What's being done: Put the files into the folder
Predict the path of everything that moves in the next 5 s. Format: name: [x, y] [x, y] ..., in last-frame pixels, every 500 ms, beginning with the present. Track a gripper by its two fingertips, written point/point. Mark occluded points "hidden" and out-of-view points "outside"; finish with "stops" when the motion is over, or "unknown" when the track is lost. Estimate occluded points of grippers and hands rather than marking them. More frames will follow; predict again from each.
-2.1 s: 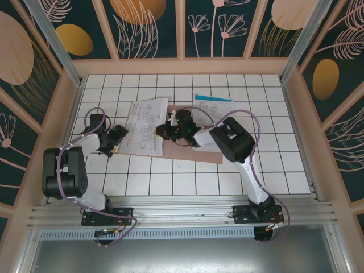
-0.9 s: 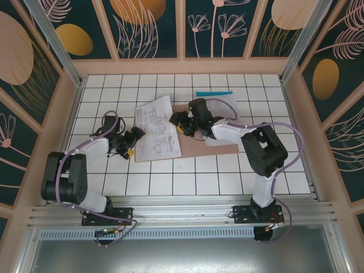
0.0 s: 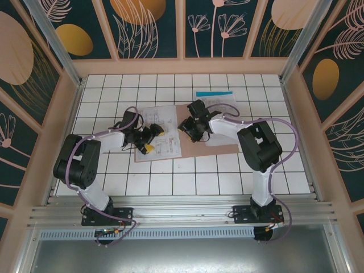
robot's left gripper: [153, 147]/[163, 134] [153, 147]/[163, 134] [153, 147]/[162, 135] [153, 147]/[162, 135] [153, 147]/[162, 134] [153, 146]/[163, 134] [169, 127]/[176, 120] [197, 136]/[202, 133] [198, 137]/[203, 134] stops
robot's right gripper: [181, 130]/[188, 137] [182, 129]/[189, 135] [183, 131]/[191, 136] [183, 130]/[191, 136] [187, 110]/[196, 117] [190, 122]/[198, 129] [217, 114]/[223, 122] [217, 121]/[222, 128] [216, 120]/[221, 128] [216, 117]/[220, 125] [216, 114]/[220, 122]

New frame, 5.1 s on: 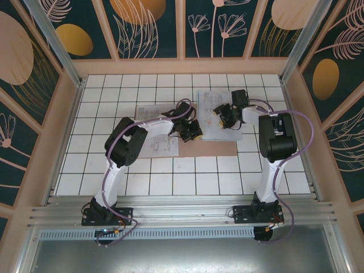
stack of printed papers with blue sheet: [219, 115] [217, 118] [212, 123] [211, 126] stops
robot's left gripper: [200, 136]/[201, 136] [199, 139]/[199, 139] [193, 144]/[193, 144] [190, 148]/[190, 147] [192, 149]/[192, 149] [194, 148]/[194, 148] [192, 150]/[195, 146] [192, 150]/[194, 147] [193, 148]/[194, 146] [193, 148]/[194, 147] [192, 150]/[192, 150]
robot's right gripper: [215, 114]/[220, 122] [217, 103]/[224, 114] [217, 103]/[224, 113] [217, 106]/[223, 116] [217, 107]/[223, 117] [215, 114]/[221, 124] [215, 124]/[221, 133] [214, 125]/[221, 134] [214, 124]/[221, 134] [212, 120]/[220, 130] [211, 120]/[219, 129]

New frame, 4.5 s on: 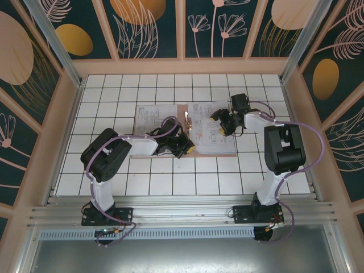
pink folder with metal clip: [184, 130] [184, 130] [184, 130] [184, 130] [184, 130] [184, 130] [184, 130] [187, 129] [204, 124] [208, 122] [208, 122]
stack of printed papers with blue sheet: [212, 127] [211, 129] [211, 129] [211, 130] [211, 130] [211, 130] [212, 129] [213, 129] [229, 119] [231, 115] [231, 115]
white sheet with technical drawings: [156, 131] [156, 131] [156, 131] [156, 131] [156, 131] [156, 131] [156, 130] [158, 130] [176, 127] [181, 127] [181, 127]
robot's left gripper: [193, 148]/[194, 147] [192, 150]/[192, 150] [191, 152]/[193, 148] [185, 149]/[193, 140] [158, 142]/[162, 137] [154, 149]/[158, 144] [155, 149]/[159, 144] [157, 148]/[161, 143] [178, 146]/[182, 143] [186, 145]/[190, 142] [187, 145]/[190, 142]
robot's right gripper: [212, 120]/[219, 130] [211, 120]/[219, 129] [210, 116]/[217, 126] [200, 105]/[209, 113] [184, 101]/[193, 107] [178, 104]/[186, 108] [175, 107]/[183, 112] [183, 111]/[191, 116] [210, 117]/[215, 125] [212, 115]/[215, 122] [212, 117]/[214, 122]

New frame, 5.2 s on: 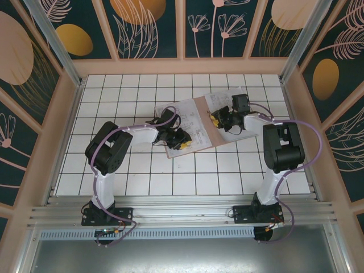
robot's right gripper: [212, 117]/[213, 121] [212, 119]/[213, 121] [214, 121]/[214, 122] [217, 123]/[217, 124] [211, 107]/[212, 109] [209, 109]/[211, 111] [214, 119]/[215, 121] [214, 109]/[216, 114] [208, 111]/[210, 115] [209, 113]/[210, 114] [211, 115]/[211, 115]

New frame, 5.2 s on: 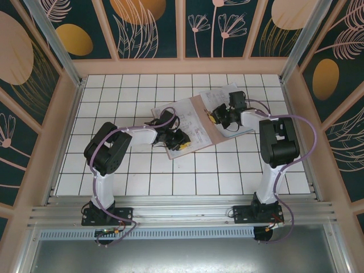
robot's right gripper: [211, 117]/[211, 118] [213, 122]/[214, 122] [214, 123]/[214, 123] [214, 126]/[214, 126] [215, 128]/[215, 128] [215, 129]/[215, 129] [215, 131]/[215, 131] [215, 130]/[215, 130] [213, 131]/[213, 131] [212, 120]/[215, 124] [211, 110]/[215, 117]

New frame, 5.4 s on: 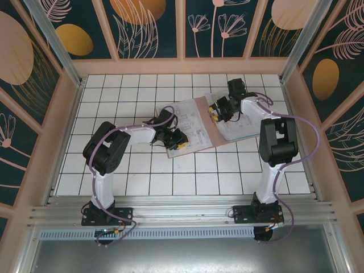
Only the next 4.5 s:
robot's right gripper: [211, 111]/[214, 116] [212, 117]/[215, 121] [213, 117]/[213, 118] [215, 124]/[215, 124] [216, 125]/[216, 125] [216, 124]/[217, 125] [217, 125]/[217, 126] [214, 124]/[215, 126] [214, 123]/[215, 126] [212, 116]/[215, 121]

